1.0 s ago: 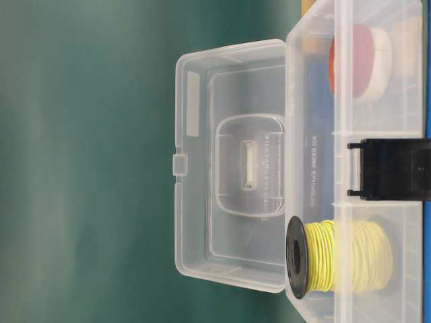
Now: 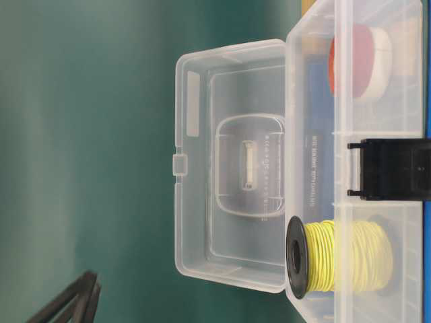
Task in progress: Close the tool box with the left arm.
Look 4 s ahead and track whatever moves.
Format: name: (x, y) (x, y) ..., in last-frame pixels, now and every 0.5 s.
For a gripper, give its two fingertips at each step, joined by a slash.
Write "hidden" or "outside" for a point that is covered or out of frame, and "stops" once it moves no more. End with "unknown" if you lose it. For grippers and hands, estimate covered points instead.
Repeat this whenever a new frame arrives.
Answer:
translucent plastic tool box lid: (231, 166) (231, 166) (231, 166) (220, 166) (220, 166) (268, 163) (288, 161) stops
black robot gripper: (92, 273)/(96, 275) (138, 208)/(142, 210) (190, 198)/(194, 201) (165, 197)/(169, 201) (143, 196)/(148, 201) outside outside outside outside

